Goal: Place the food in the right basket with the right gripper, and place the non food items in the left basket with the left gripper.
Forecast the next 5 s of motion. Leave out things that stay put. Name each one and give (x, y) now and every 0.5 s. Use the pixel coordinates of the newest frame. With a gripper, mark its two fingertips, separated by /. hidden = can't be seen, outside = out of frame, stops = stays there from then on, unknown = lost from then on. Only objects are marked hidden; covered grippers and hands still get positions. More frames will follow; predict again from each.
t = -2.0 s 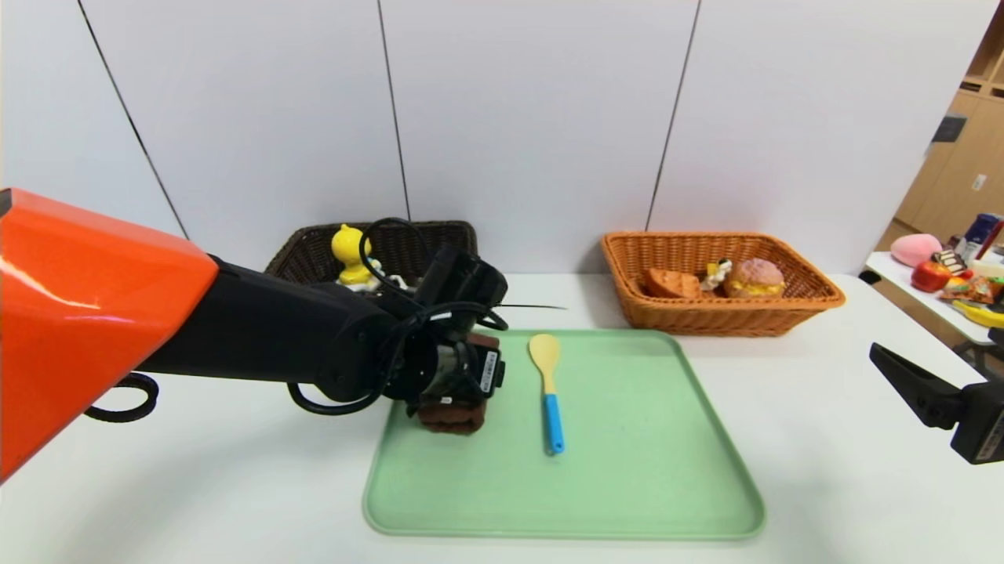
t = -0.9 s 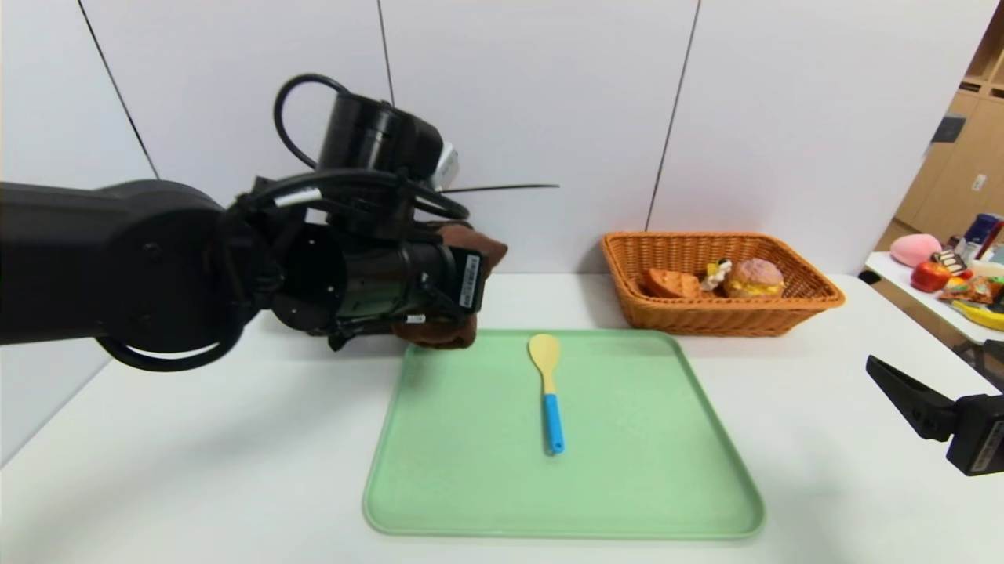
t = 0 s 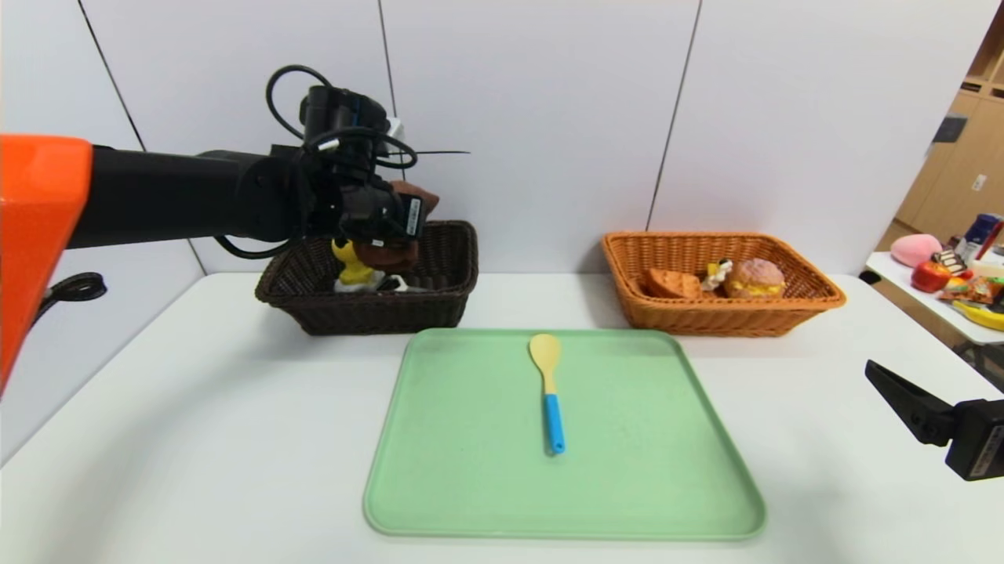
brown rolled towel: (394, 226) (413, 252) (418, 261) (420, 266) (420, 266) (420, 266) hidden (420, 266) stops
robot's left gripper: (400, 214)/(410, 216) (416, 244)/(425, 245) (411, 251)/(434, 256) (400, 249)/(444, 258) (380, 195)/(435, 201) (393, 174)/(463, 174) (468, 295)/(554, 305) (485, 351)/(565, 371) (499, 387)/(573, 405) (499, 394)/(569, 412) (514, 399)/(548, 408)
robot's right gripper: (887, 383)/(1001, 368) (886, 385)/(999, 371) (883, 384)/(996, 370) (882, 384)/(994, 370) (882, 386)/(994, 372) (884, 388)/(997, 374) (895, 397)/outside (909, 400)/outside stops

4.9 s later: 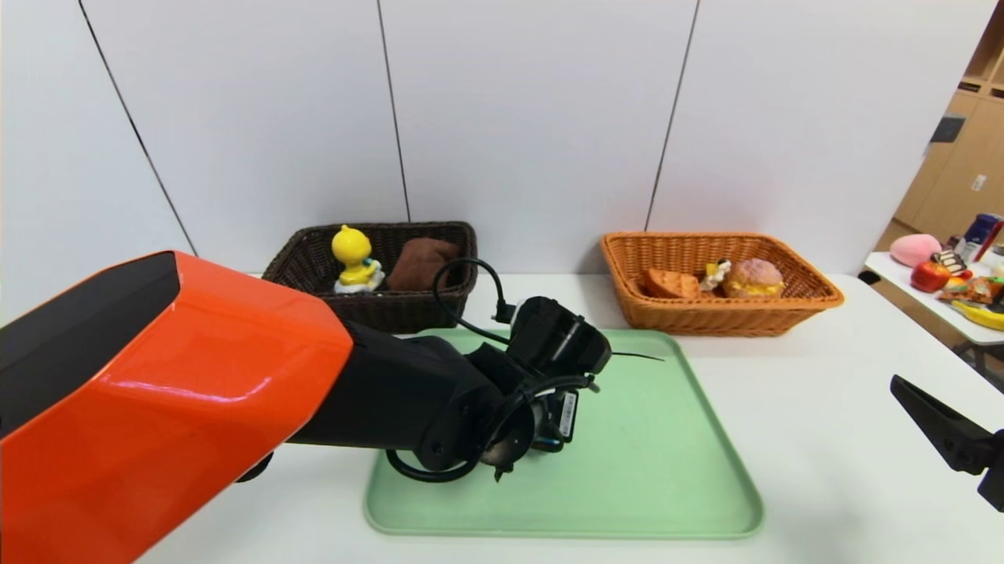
wooden spoon with blue handle: hidden hidden hidden hidden (326, 199) (322, 232) (323, 243) (333, 239) (336, 224) (337, 258) (337, 264)
robot's left gripper: (511, 398)/(552, 409) (527, 401)/(533, 402) (532, 337)/(539, 338) (370, 174)/(376, 175) (325, 212)/(330, 213) (322, 246)/(327, 246) (318, 255)/(323, 255) (300, 252)/(337, 254) (282, 231)/(337, 234) (271, 239)/(334, 243) (244, 204)/(318, 208)
robot's right gripper: (913, 400)/outside (914, 400)/outside (911, 409)/outside (908, 419)/outside (909, 420)/outside (909, 421)/outside (908, 420)/outside (909, 419)/outside (910, 419)/outside (916, 417)/outside (922, 410)/outside

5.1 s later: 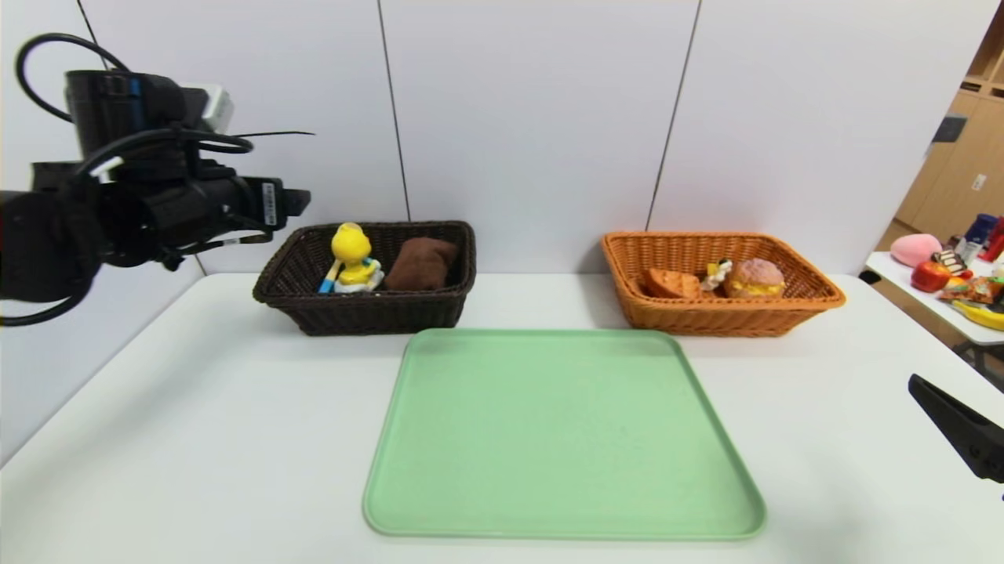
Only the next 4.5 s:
robot's left gripper: (220, 194)/(301, 198) (37, 283)/(162, 290) outside/(43, 426) outside/(20, 516) outside outside outside stops
robot's right gripper: (931, 400)/outside (991, 393)/outside outside outside outside outside outside outside outside outside

